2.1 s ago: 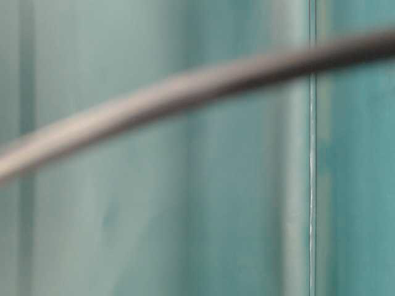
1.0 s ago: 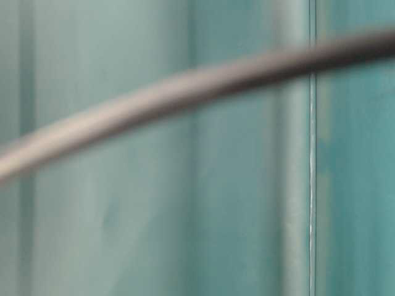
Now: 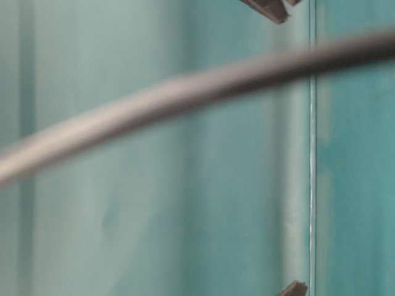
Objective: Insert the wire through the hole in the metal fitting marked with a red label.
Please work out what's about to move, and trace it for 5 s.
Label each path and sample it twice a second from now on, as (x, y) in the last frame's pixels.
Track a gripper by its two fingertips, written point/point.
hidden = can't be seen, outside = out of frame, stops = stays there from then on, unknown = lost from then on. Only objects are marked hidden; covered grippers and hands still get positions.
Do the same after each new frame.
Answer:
left gripper: (303, 284)/(296, 282) (319, 276)/(312, 273) (320, 277)/(312, 274) (320, 277)/(313, 274) (321, 278)/(314, 275) (323, 280)/(316, 277) (323, 280)/(316, 277) (324, 280)/(316, 278) (326, 282)/(318, 279) (323, 282)/(316, 279) (305, 283)/(298, 280)
right gripper: (283, 20)/(296, 2) (328, 30)/(349, 12) outside outside outside outside outside outside outside outside outside

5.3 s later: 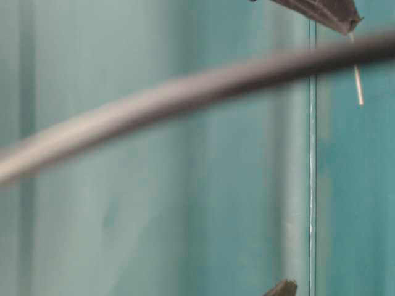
right gripper: (348, 31)/(356, 23) (382, 11)/(387, 6) outside outside outside outside outside outside outside outside outside

